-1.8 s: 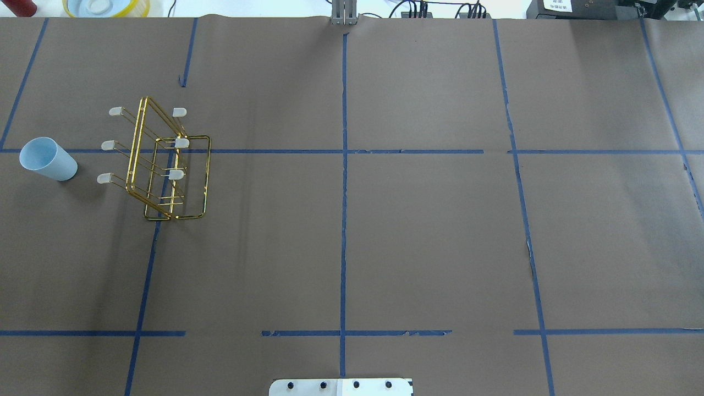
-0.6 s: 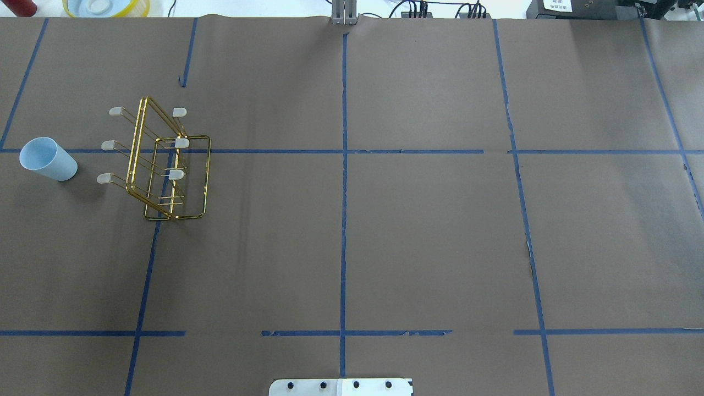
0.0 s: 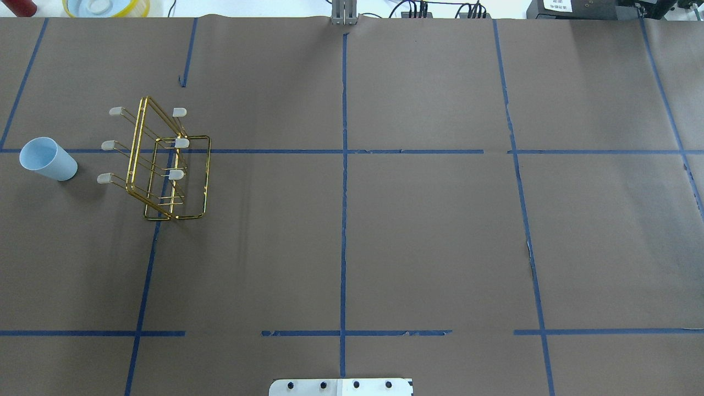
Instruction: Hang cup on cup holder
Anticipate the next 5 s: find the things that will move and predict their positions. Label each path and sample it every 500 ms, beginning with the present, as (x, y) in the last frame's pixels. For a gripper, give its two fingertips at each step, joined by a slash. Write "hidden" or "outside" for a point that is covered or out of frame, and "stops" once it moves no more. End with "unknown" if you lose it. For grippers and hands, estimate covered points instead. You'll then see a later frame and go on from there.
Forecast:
robot's left gripper: outside outside outside/(10, 156) outside/(38, 164) (11, 174)/(54, 161) (18, 168)/(60, 155) (22, 168)/(65, 155) (27, 159)/(69, 146) (29, 158)/(70, 145) (35, 160)/(75, 148) (34, 160)/(74, 149)

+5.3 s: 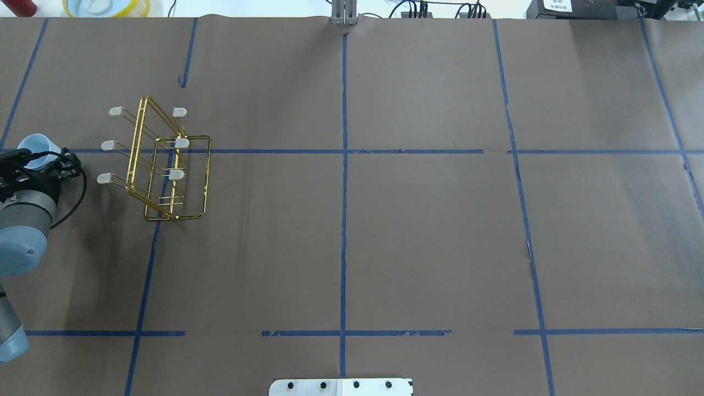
light blue cup: (44, 155) (18, 144) (2, 138) (1, 125) (3, 115) (9, 112) (12, 129) (27, 163) (43, 166) (57, 165) (65, 160)
robot's left gripper: (37, 157)/(67, 149) (9, 149)/(40, 139) outside outside outside (25, 122)/outside (37, 130)/outside (58, 159)/(14, 145) (72, 160)/(30, 151) (82, 156)/(42, 150) (97, 158)/(58, 152)

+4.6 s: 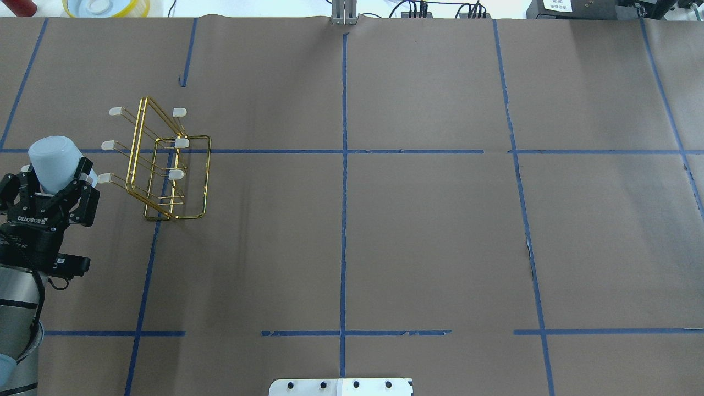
light blue cup: (59, 165) (67, 158) (74, 152) (83, 149) (90, 151) (92, 151) (102, 165) (119, 185) stops
robot's left gripper: (86, 156)/(46, 150) (97, 156)/(58, 150) (98, 142)/(59, 137) (110, 140)/(72, 135) (116, 142)/(78, 136) (117, 142)/(80, 136) (123, 147)/(74, 138) (121, 139)/(69, 130) (95, 129)/(37, 113) (64, 114)/(1, 78) (4, 86)/outside

